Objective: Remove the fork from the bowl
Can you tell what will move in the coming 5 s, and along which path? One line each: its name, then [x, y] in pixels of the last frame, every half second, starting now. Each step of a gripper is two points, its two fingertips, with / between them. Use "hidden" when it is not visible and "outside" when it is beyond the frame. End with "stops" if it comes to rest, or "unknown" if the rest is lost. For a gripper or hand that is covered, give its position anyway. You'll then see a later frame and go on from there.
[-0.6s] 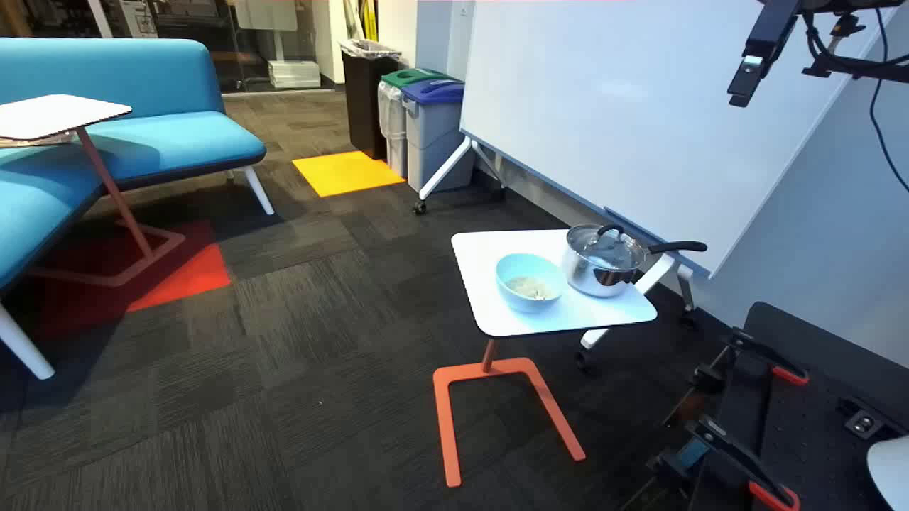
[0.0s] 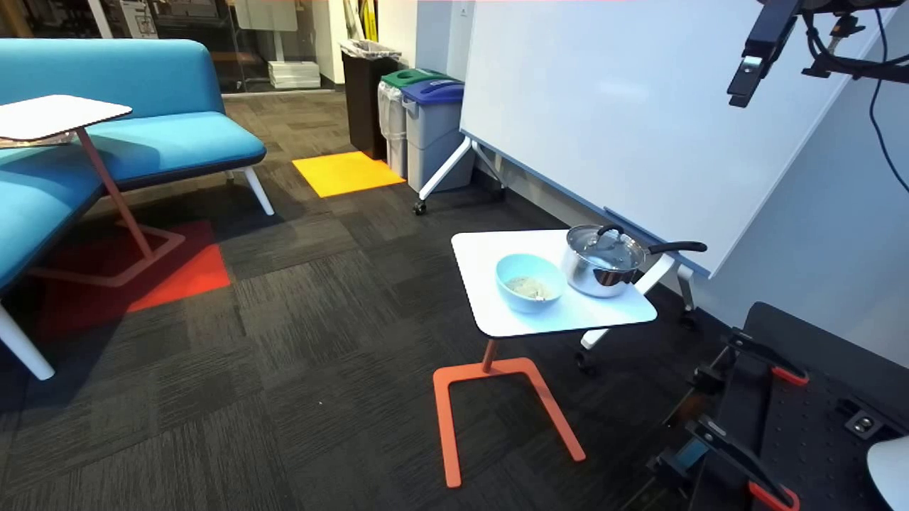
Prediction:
gripper: [734, 106]/[735, 96] [694, 124]/[676, 113] [637, 168]/[597, 157] [624, 174]/[579, 158] [574, 227]/[529, 205] [579, 271]/[534, 252] [574, 286]/[527, 269] [570, 293]/[522, 279] [565, 304]/[518, 292] [551, 308]/[524, 302] [541, 304]/[532, 302]

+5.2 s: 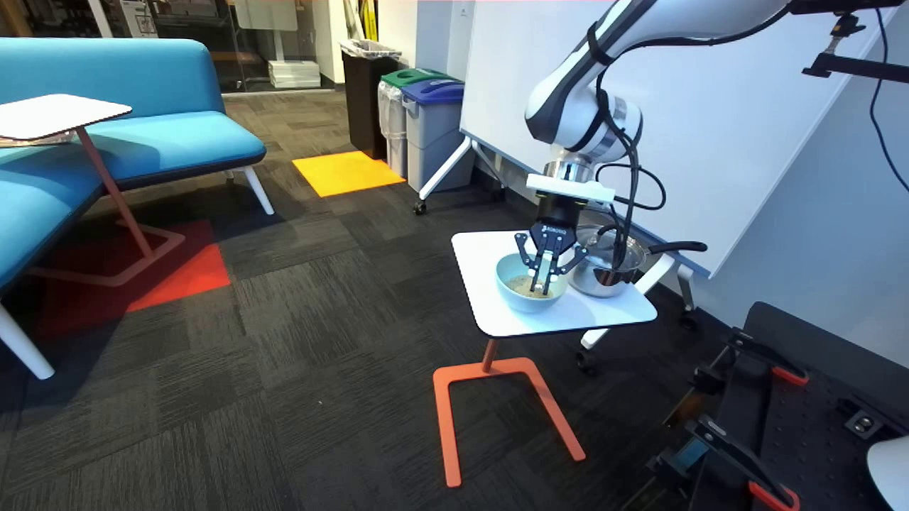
silver fork: [538, 288] [552, 264] [566, 240] [543, 218] [514, 195] [493, 187] [494, 226] [491, 245] [492, 254] stops
gripper: [543, 296]/[533, 293] [568, 252]/[558, 249] [586, 230]/[576, 226] [560, 210]/[550, 204] [510, 173]/[502, 168] [491, 195]/[485, 190] [492, 233]/[486, 229] [484, 251]/[479, 247] [484, 260]/[479, 255] [489, 243]/[471, 228] [526, 214]/[493, 195]

